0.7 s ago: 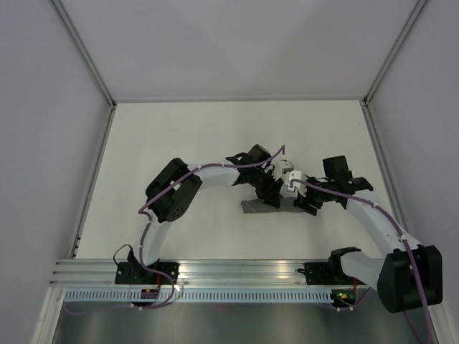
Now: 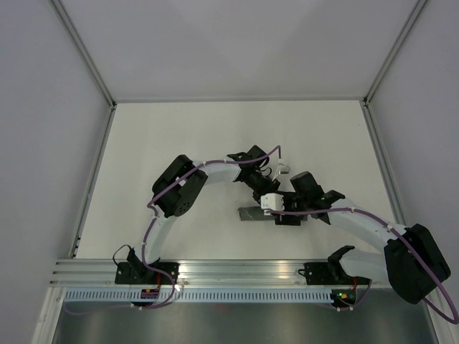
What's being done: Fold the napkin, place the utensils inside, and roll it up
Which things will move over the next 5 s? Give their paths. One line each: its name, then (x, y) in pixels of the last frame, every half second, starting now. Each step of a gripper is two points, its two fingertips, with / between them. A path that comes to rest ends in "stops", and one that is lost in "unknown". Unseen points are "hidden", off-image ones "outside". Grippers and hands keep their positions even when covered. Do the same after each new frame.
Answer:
rolled grey napkin: (273, 214) (270, 214) (268, 211) (265, 205) (265, 201) (265, 198) (261, 192) (259, 188) stops
robot's left gripper: (274, 213)/(275, 215) (272, 215)/(274, 216) (263, 205)/(268, 207) (223, 172)/(232, 171) (210, 173)/(221, 171) (234, 201)/(246, 197) (246, 197)/(257, 189) (247, 191)/(257, 183) (243, 190)/(252, 182) (242, 190)/(253, 180) (245, 186)/(254, 178)
robot's right gripper: (282, 219)/(281, 204) (279, 218)/(278, 211) (274, 211)/(274, 207) (273, 207)/(274, 205) (272, 206)/(273, 204) (267, 203)/(269, 202) (262, 197)/(264, 196) (260, 194)/(262, 193) stops

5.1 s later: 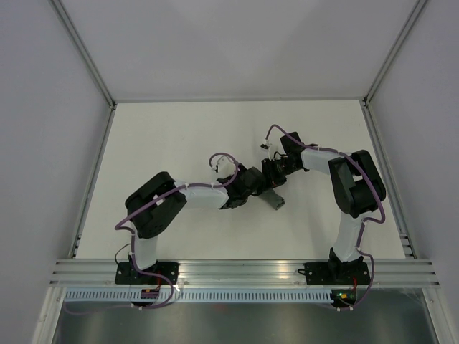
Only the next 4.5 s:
rolled grey napkin: (258, 185) (251, 179) (244, 173) (240, 164) (239, 162) stops
robot's left gripper: (246, 185)/(254, 178) (248, 180)/(252, 177) (241, 171)/(244, 169) (238, 157)/(241, 157) (234, 158)/(242, 159) (233, 160)/(244, 161) (231, 162)/(244, 163) (232, 162)/(245, 163) (230, 160)/(245, 161) (225, 154)/(241, 154)
robot's right gripper: (259, 190)/(261, 190) (258, 189)/(264, 188) (269, 172)/(277, 171) (286, 160)/(294, 160) (287, 163)/(294, 164) stops

